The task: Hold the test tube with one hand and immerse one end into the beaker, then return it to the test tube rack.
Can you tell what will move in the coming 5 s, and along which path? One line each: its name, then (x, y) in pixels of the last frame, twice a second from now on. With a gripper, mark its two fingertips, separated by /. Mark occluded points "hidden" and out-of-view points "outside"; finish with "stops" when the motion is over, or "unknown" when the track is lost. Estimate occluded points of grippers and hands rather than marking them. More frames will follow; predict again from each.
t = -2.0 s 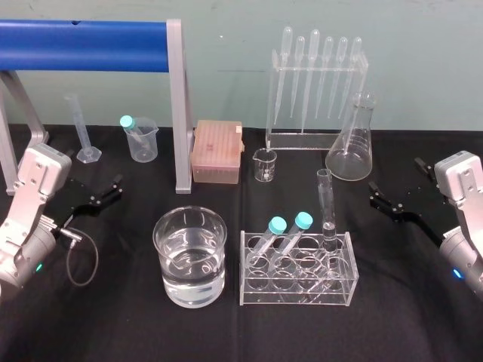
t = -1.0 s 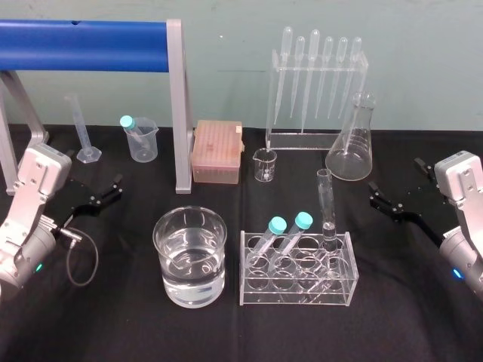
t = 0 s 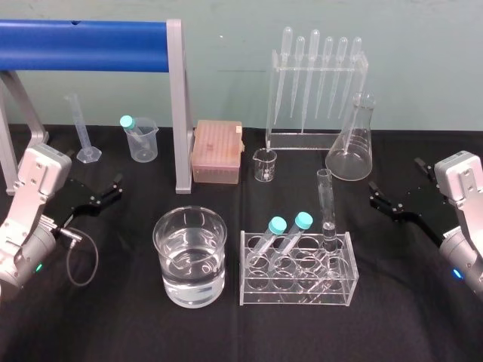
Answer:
robot's right gripper: (371, 182)/(413, 161) (369, 157)/(413, 138) (352, 139)/(391, 112) (320, 171)/(354, 141) (307, 187)/(339, 158) (302, 190)/(334, 163) (297, 193)/(330, 167) (297, 194)/(330, 169) (297, 194)/(330, 169) (299, 191)/(326, 170) (307, 185)/(319, 176)

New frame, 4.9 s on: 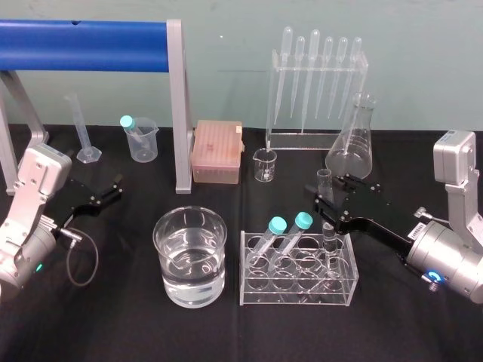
clear glass test tube: (328, 222) (331, 220) (331, 220) (333, 188) (327, 158) (314, 150) (311, 152) (313, 152) (315, 152) (312, 150) (301, 143)
robot's right gripper: (305, 187)/(321, 175) (311, 184)/(318, 178) (311, 184)/(318, 178) (319, 155)/(327, 149) (315, 109)/(323, 103) (297, 111)/(305, 106) (297, 111)/(305, 105) (298, 111)/(306, 105) (298, 111)/(305, 105) (298, 111)/(305, 105) (293, 109)/(300, 103)

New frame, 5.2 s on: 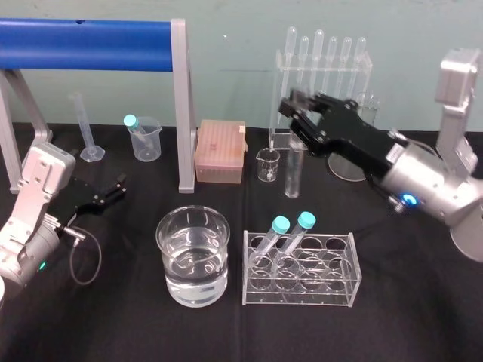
clear glass test tube: (297, 140) (226, 130) (187, 155) (181, 188) (180, 206) (180, 210) stops
robot's right gripper: (277, 100)/(284, 93) (198, 83)/(204, 73) (158, 114)/(162, 104) (152, 153)/(156, 144) (151, 178)/(155, 169) (150, 183)/(154, 174) stops

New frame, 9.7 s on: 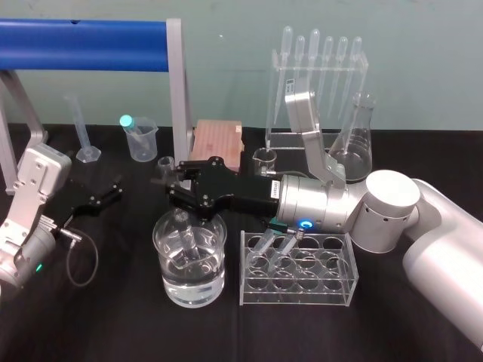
clear glass test tube: (180, 210) (183, 210) (183, 206) (200, 136) (273, 123) (343, 120) (352, 161) (344, 179) (340, 190) (335, 201) (334, 212)
robot's right gripper: (150, 182)/(154, 173) (150, 182)/(154, 173) (149, 177)/(153, 167) (176, 92)/(180, 82) (257, 46)/(264, 37) (334, 76)/(342, 68) (342, 118)/(349, 113) (331, 136)/(339, 131) (327, 144)/(335, 139) (319, 164)/(326, 158) (316, 176)/(322, 171)

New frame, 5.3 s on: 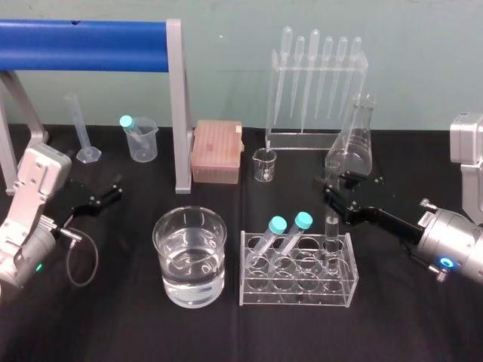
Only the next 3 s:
robot's right gripper: (314, 178)/(321, 173) (313, 178)/(322, 171) (305, 183)/(327, 165) (306, 172)/(335, 149) (382, 104)/(429, 88) (341, 186)/(380, 173) (344, 183)/(383, 170)

